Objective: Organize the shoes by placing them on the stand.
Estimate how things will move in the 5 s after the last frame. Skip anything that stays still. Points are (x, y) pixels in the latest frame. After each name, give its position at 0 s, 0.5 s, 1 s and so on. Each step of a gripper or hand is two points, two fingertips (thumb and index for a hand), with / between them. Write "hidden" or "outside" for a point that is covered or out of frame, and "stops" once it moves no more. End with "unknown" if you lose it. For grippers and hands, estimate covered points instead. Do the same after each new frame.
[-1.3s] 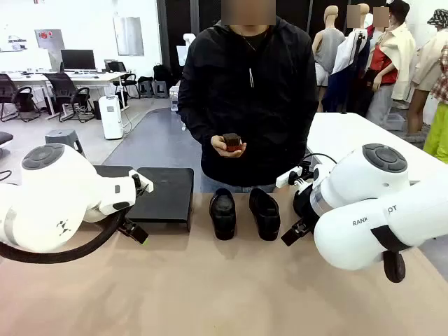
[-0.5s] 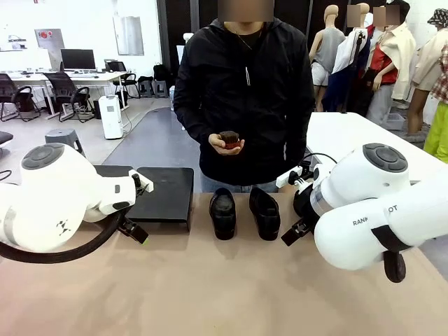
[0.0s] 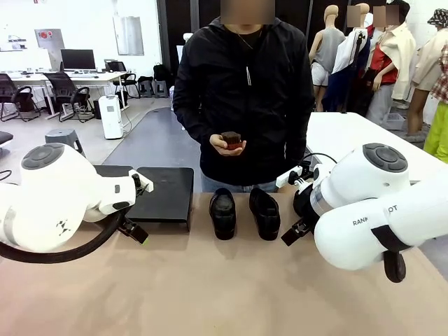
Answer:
black leather shoe: (315, 214) (315, 214) (315, 214) (315, 214) (315, 214) (315, 214) (315, 214) (305, 191) (272, 157) (249, 146) (244, 150)
red-brown shoe brush: (232, 141) (231, 141) (230, 141) (229, 141) (229, 141) (229, 141) (227, 141) (226, 141) (220, 139) (212, 135) (222, 121)
hand on the left: (226, 146)/(245, 142) (225, 146)/(244, 142) (224, 146)/(243, 142) (223, 146)/(242, 143) (223, 146)/(242, 143) (223, 146)/(242, 143) (221, 146)/(239, 144) (220, 146)/(239, 144) (214, 143)/(233, 141) (205, 140)/(225, 136) (225, 123)/(220, 113)
hand on the right: outside outside outside outside (284, 176)/(286, 185) (314, 164)/(313, 180) (329, 192)/(336, 208) (318, 182)/(328, 196) (283, 146)/(291, 165) (257, 134)/(263, 155) (253, 139)/(260, 158)
robot's left gripper: (143, 240)/(122, 225) (148, 238)/(126, 223) (72, 189)/(62, 185) outside stops
robot's right gripper: (307, 224)/(285, 241) (295, 228)/(274, 245) (363, 165)/(348, 171) (363, 165)/(348, 171) (363, 165)/(348, 171) (363, 165)/(348, 171) (388, 160)/(373, 165) (365, 169)/(348, 175) (364, 170)/(346, 175) (324, 172)/(295, 174) (290, 167)/(259, 169)

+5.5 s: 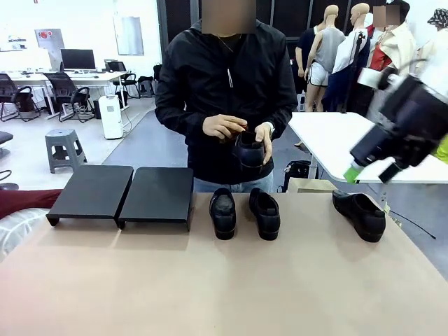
black leather shoe: (249, 151) (252, 151) (249, 153) (252, 151) (289, 160) (302, 193) (311, 214) stops
red-brown shoe brush: (232, 130) (237, 129) (214, 119) (217, 123) (223, 126) (229, 125) (232, 124) (230, 122) (224, 120) (215, 120) (215, 120)
hand on the left: (230, 136)/(246, 123) (234, 134)/(251, 122) (209, 120)/(226, 126) (212, 125)/(230, 126) (219, 132)/(237, 125) (226, 131)/(243, 123) (229, 130)/(246, 122) (227, 128)/(244, 120) (221, 126)/(238, 119) (213, 126)/(228, 118) (213, 126)/(227, 120)
hand on the right: (258, 140)/(265, 162) (262, 139)/(268, 162) (258, 141)/(265, 163) (262, 139)/(268, 162) (300, 146)/(309, 169) (315, 182)/(324, 204) (326, 206)/(333, 227) (313, 188)/(314, 205) (290, 176)/(289, 187) (271, 192)/(278, 199) (268, 192)/(275, 198)
robot's right gripper: (383, 184)/(351, 181) (358, 183)/(328, 185) (301, 167)/(274, 173) (371, 187)/(343, 191) (371, 189)/(343, 196) outside outside/(441, 199) (308, 171)/(278, 173) (256, 172)/(228, 173) (258, 171)/(229, 172) (251, 186)/(224, 187)

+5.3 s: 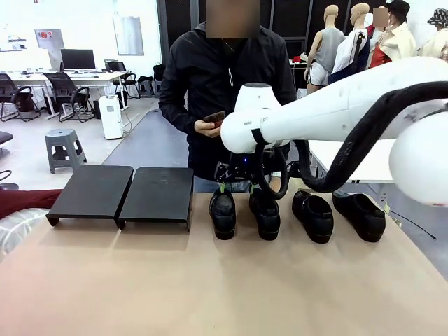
black leather shoe with grey insole: (223, 213) (223, 213) (223, 213) (226, 215) (229, 216) (232, 217) (235, 246) (220, 254) (200, 266) (191, 272) (191, 272)
black leather shoe: (360, 215) (360, 215) (360, 215) (360, 215) (360, 215) (360, 215) (360, 215) (360, 215) (360, 214) (358, 206) (356, 194)
red-brown shoe brush: (215, 120) (216, 120) (212, 120) (218, 121) (224, 122) (230, 123) (234, 123) stops
hand on the left: (214, 126)/(227, 120) (215, 127)/(230, 120) (210, 127)/(225, 120) (217, 127)/(232, 121) (224, 127)/(238, 122) (230, 127)/(244, 123) (232, 129)/(248, 124) stops
hand on the right: (270, 192)/(276, 198) outside outside outside outside (361, 174)/(354, 183) (375, 195)/(384, 210) (372, 204)/(388, 221) (371, 204)/(386, 219) (371, 196)/(385, 210) (371, 185)/(383, 200)
robot's right gripper: (250, 191)/(223, 189) (251, 208)/(225, 206) (241, 209)/(227, 207) (234, 212)/(233, 212) (235, 205)/(234, 205) (248, 210)/(247, 210) (254, 246)/(252, 246) (240, 248)/(239, 248) (211, 271)/(209, 270) (206, 271)/(194, 269) (223, 265)/(191, 262)

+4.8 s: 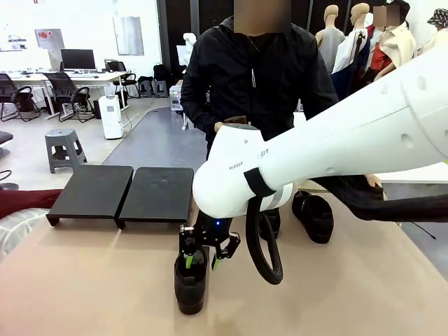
black leather shoe: (356, 194) hidden (271, 146) (265, 144) (262, 142) (263, 143) (267, 142) (263, 140) (260, 139) stops
red-brown shoe brush: (236, 124) (232, 123) (220, 123) (215, 122) (217, 120) (232, 112) (249, 118) (250, 119) (249, 117) stops
hand on the left: (232, 129)/(250, 123) (229, 129)/(246, 122) (217, 129)/(234, 121) (213, 128)/(229, 121) (214, 126)/(230, 119) (228, 111)/(242, 114) (247, 121)/(265, 114) (247, 121)/(266, 115) (244, 119)/(263, 112) (242, 116)/(261, 109) (242, 116)/(260, 109)
hand on the right: (371, 185)/(383, 200) outside (276, 127)/(288, 160) (269, 124)/(280, 158) (267, 122)/(276, 156) (270, 124)/(276, 157) (276, 125)/(280, 157) (273, 126)/(275, 154) (270, 123)/(273, 148) (267, 121)/(271, 143) (267, 122)/(271, 142)
robot's left gripper: outside outside outside outside outside outside (0, 170)/outside (167, 261)/(150, 238) (174, 258)/(156, 236) (240, 269)/(206, 266) (227, 260)/(191, 262)
robot's right gripper: (211, 270)/(188, 267) (282, 248)/(241, 246) (411, 222)/(393, 200) (418, 228)/(405, 198) (425, 224)/(413, 194) stops

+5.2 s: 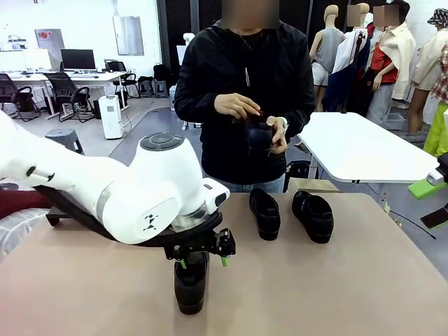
black leather shoe with grey insole: (191, 272) (191, 272) (191, 272) (178, 266) (163, 260) (147, 253) (128, 253) (108, 240) (69, 200) (52, 183) (57, 184)
robot's left gripper: (225, 261)/(189, 262) (231, 266)/(196, 266) (227, 272)/(195, 271) (218, 274)/(202, 273) (206, 274)/(205, 274) (174, 256)/(173, 256) (119, 244)/(117, 244) (128, 246)/(126, 246) (59, 184)/(57, 184) stops

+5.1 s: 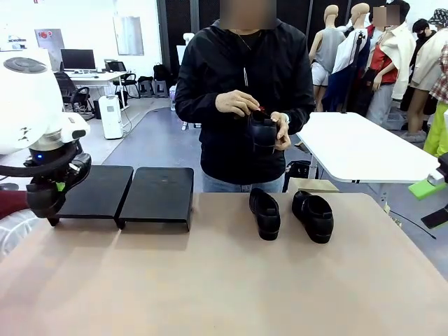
black leather shoe with grey insole: (58, 185) (63, 182) (69, 181) (75, 179) (77, 181) stops
hand on the left: (243, 114)/(259, 106) (243, 112)/(260, 104) (243, 112)/(260, 103) (244, 112)/(261, 102) (245, 113)/(262, 102) (242, 112)/(261, 99) (241, 111)/(259, 98) (241, 111)/(259, 100) (239, 112)/(257, 100) (237, 113)/(254, 100) (234, 113)/(251, 101)
robot's left gripper: (60, 186)/(59, 186) (69, 182)/(67, 182) (80, 174)/(79, 174) (82, 178)/(81, 177) (85, 181)/(75, 179) (87, 171)/(63, 166) (73, 173)/(39, 169) (52, 212)/(22, 211) (60, 214)/(37, 212) (57, 216)/(33, 213) (57, 216)/(33, 213)

